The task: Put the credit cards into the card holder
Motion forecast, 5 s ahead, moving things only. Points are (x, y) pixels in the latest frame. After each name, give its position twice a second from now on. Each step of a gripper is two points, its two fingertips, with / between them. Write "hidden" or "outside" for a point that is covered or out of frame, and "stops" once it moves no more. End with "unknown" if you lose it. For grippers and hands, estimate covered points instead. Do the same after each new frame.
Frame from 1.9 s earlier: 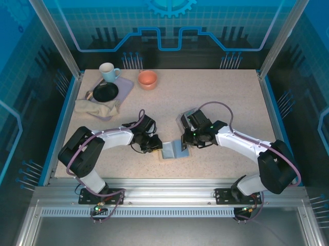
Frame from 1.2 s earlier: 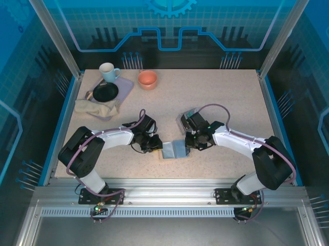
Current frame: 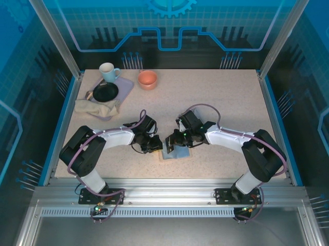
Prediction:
black credit card: (170, 144) (169, 141) (175, 147) (175, 149) (173, 149) (172, 149) (172, 149) (170, 150) stops
robot's left gripper: (159, 150)/(161, 149) (160, 149)/(161, 149) (160, 149)/(161, 149) (160, 149)/(161, 149) (160, 149)/(161, 149) (159, 149)/(161, 149) (159, 149)/(161, 149) (159, 149)/(161, 149) (159, 149)/(161, 149) (153, 150)/(158, 148) (165, 140)/(169, 139)
robot's right gripper: (171, 143)/(172, 143) (171, 140)/(171, 140) (178, 148)/(178, 148) (178, 145)/(178, 146) (177, 146)/(178, 147) (173, 147)/(174, 147) (171, 149)/(173, 150) (174, 150)/(176, 151) (171, 151)/(173, 151) (176, 145)/(179, 145) (181, 149)/(183, 149)

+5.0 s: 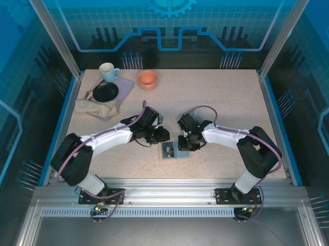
robot's left gripper: (166, 140)/(169, 139) (167, 150)/(168, 149) (166, 147)/(169, 147) (165, 134)/(169, 132) (170, 129)/(176, 126) (176, 124)/(182, 120) (179, 124)/(182, 121) (178, 123)/(181, 121) (175, 124)/(179, 123) stops
robot's right gripper: (181, 149)/(183, 149) (184, 149)/(186, 149) (186, 127)/(197, 128) (191, 118)/(199, 117) (192, 116)/(196, 115) (191, 117)/(195, 116) (191, 117)/(196, 116) (190, 117)/(195, 115) (189, 115)/(193, 114) (188, 118)/(192, 116) (188, 120)/(192, 118)

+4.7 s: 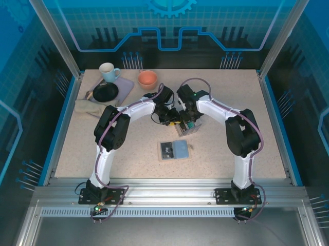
green credit card: (190, 122) (190, 122) (190, 122) (190, 122) (190, 122) (191, 121) (191, 121) (192, 121) (191, 118) (191, 114) (186, 110)
robot's left gripper: (175, 124)/(179, 123) (176, 124)/(179, 123) (176, 124)/(179, 123) (176, 124)/(179, 122) (176, 124)/(179, 122) (176, 124)/(179, 122) (176, 124)/(179, 123) (176, 124)/(179, 123) (174, 124)/(180, 122) (168, 118)/(175, 111) (178, 113)/(180, 108)
robot's right gripper: (188, 120)/(192, 118) (189, 119)/(193, 117) (190, 118)/(194, 116) (191, 117)/(194, 116) (191, 116)/(191, 116) (191, 115)/(191, 115) (193, 117)/(193, 117) (192, 116)/(192, 116) (195, 114)/(195, 114) (195, 112)/(195, 112) (190, 108)/(190, 108)

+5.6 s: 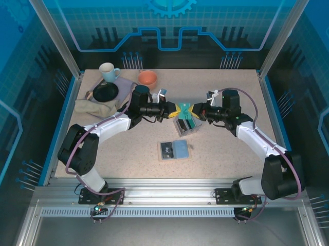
green credit card: (184, 111) (175, 137) (171, 145) (172, 148) (173, 149) (174, 150) (176, 150) (177, 149) (179, 148) stops
robot's left gripper: (180, 111)/(180, 111) (171, 136)/(171, 136) (168, 145)/(168, 145) (166, 149)/(167, 149) (169, 150)/(169, 150) (169, 150)/(169, 150) (172, 151)/(172, 151) (172, 148)/(172, 148) (176, 147)/(176, 147) stops
robot's right gripper: (189, 110)/(190, 111) (187, 132)/(193, 134) (182, 145)/(182, 145) (185, 147)/(185, 147) (184, 146)/(185, 146) (188, 146)/(189, 146) (187, 146)/(188, 146) (187, 146)/(188, 146) (187, 146)/(188, 146) (192, 144)/(197, 145) (195, 149)/(196, 150)

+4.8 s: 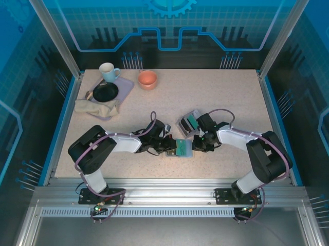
robot's left gripper: (177, 147)/(177, 147) (178, 148)/(179, 147) (177, 149)/(179, 149) (178, 150)/(181, 150) (173, 151)/(179, 150) (169, 148)/(177, 147) (162, 135)/(172, 131) (171, 128)/(180, 122) (173, 126)/(180, 122) (173, 127)/(178, 124) (174, 127)/(178, 125)
robot's right gripper: (194, 149)/(197, 150) (195, 149)/(196, 150) (194, 149)/(196, 150) (193, 149)/(194, 149) (194, 149)/(195, 149) (192, 148)/(195, 149) (199, 117)/(210, 120) (193, 113)/(202, 117) (189, 117)/(197, 122) (194, 119)/(204, 119) (194, 121)/(202, 119)

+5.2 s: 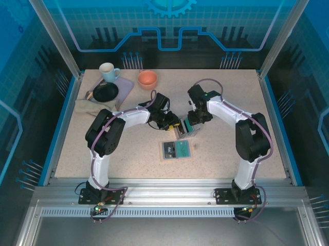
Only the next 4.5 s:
white credit card: (195, 122) (196, 121) (196, 121) (196, 121) (196, 121) (196, 120) (196, 118) (195, 117) (193, 128) (192, 140)
robot's left gripper: (174, 127)/(178, 125) (174, 127)/(178, 125) (174, 127)/(178, 125) (174, 127)/(178, 125) (174, 127)/(178, 125) (174, 127)/(178, 125) (172, 128)/(177, 124) (167, 132)/(173, 128) (158, 141)/(165, 138) (156, 148)/(162, 145)
robot's right gripper: (193, 123)/(202, 120) (194, 122)/(203, 119) (195, 121)/(203, 117) (196, 119)/(202, 117) (197, 118)/(200, 117) (198, 116)/(199, 115) (200, 113)/(200, 113) (200, 117)/(201, 117) (198, 121)/(198, 121) (194, 143)/(194, 143)

